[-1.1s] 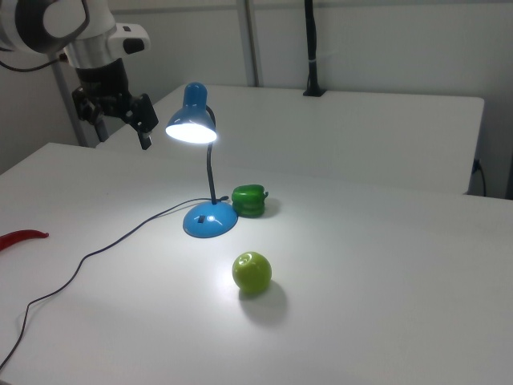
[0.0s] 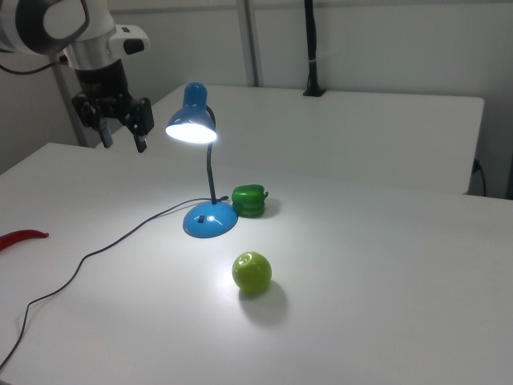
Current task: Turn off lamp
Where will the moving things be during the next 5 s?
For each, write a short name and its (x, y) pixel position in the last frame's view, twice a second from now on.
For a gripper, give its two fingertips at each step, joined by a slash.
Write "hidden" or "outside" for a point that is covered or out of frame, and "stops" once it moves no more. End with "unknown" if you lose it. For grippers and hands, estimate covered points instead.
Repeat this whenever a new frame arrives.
gripper: (155, 151)/(122, 147) (143, 154)/(136, 153) (137, 163)/(137, 163) (154, 186)/(154, 186) (163, 208)/(162, 208) (178, 212)/(177, 212) (193, 210)/(193, 210) (203, 211)/(203, 211) (211, 217)/(210, 217) (213, 221)/(213, 221) (214, 223)/(213, 223)

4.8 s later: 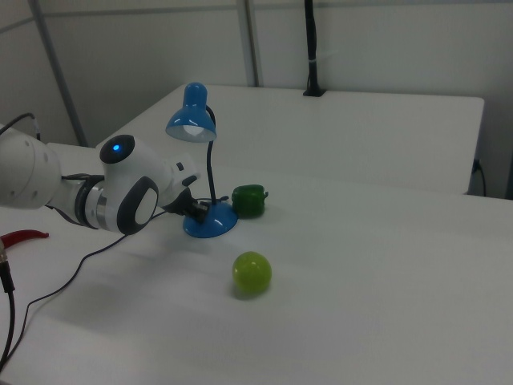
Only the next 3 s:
gripper: (213, 221)/(213, 221) (213, 224)/(213, 224) (199, 233)/(198, 233) (179, 221)/(154, 217) (159, 177)/(126, 169) (152, 147)/(119, 140) (156, 148)/(119, 145)

